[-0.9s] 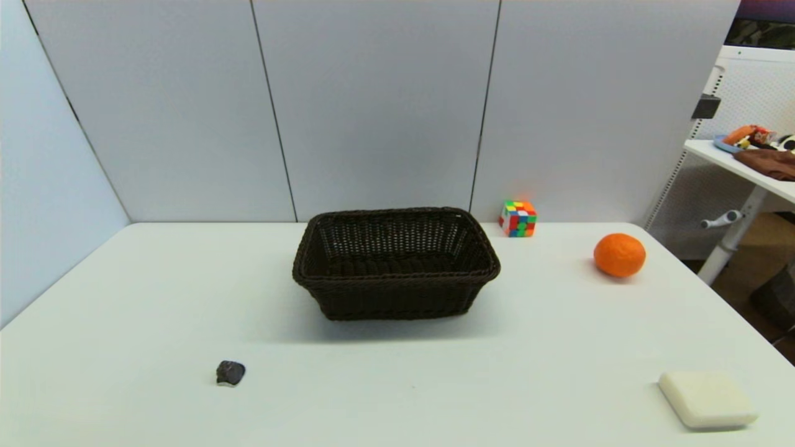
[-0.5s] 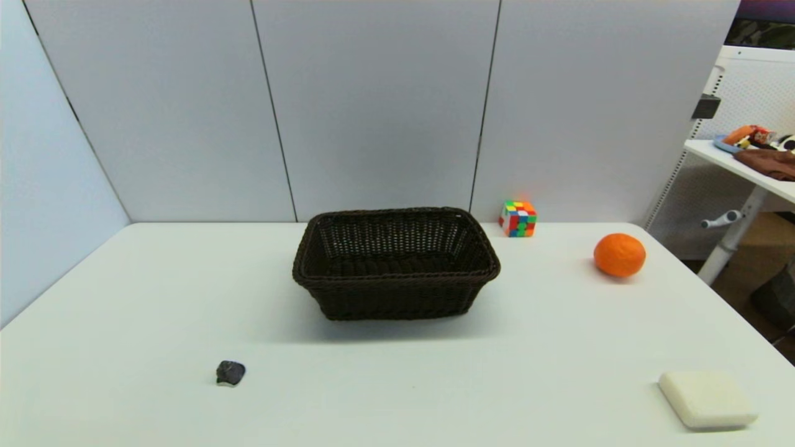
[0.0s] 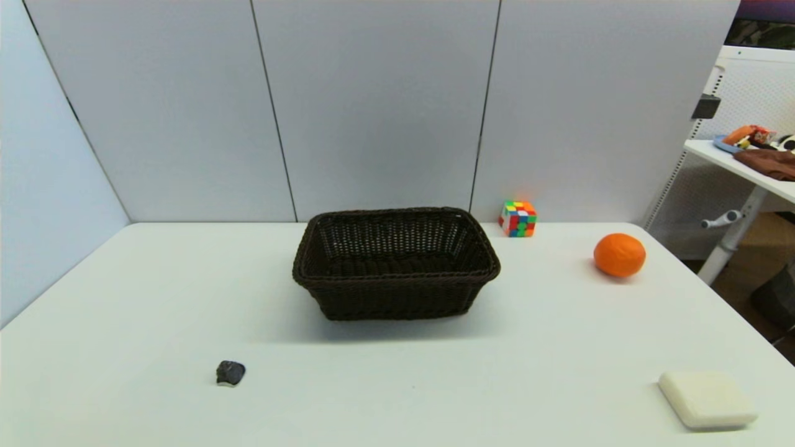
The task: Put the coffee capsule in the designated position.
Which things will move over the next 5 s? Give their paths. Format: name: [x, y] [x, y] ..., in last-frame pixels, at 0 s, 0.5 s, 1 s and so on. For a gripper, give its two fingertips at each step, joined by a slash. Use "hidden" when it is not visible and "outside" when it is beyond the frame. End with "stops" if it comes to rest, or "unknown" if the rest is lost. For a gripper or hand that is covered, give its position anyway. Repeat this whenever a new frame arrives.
robot's left gripper: outside outside [33, 349]/[119, 383] [116, 296]/[186, 324] [142, 341]/[203, 373] [174, 340]/[229, 371] [187, 335]/[241, 365] [192, 340]/[245, 373] [197, 342]/[249, 376] [204, 346]/[254, 380] [223, 360]/[233, 367]

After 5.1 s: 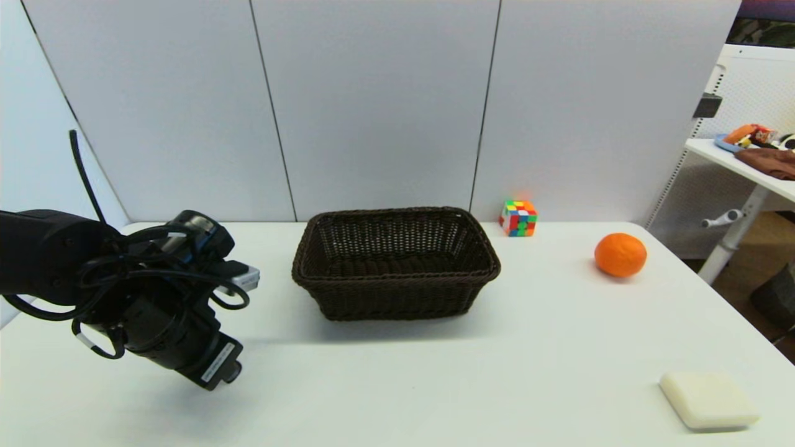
dark coffee capsule: [229, 371] [237, 347] [261, 220] hidden hidden hidden hidden hidden hidden hidden hidden
robot's left gripper: [225, 361]/[232, 366] [232, 344]/[239, 349] [260, 197]/[267, 200] [340, 134]/[347, 135] [380, 179]/[386, 180] [372, 188]/[397, 193] [334, 170]/[374, 181] [177, 221]/[236, 246] outside/[97, 365] outside outside

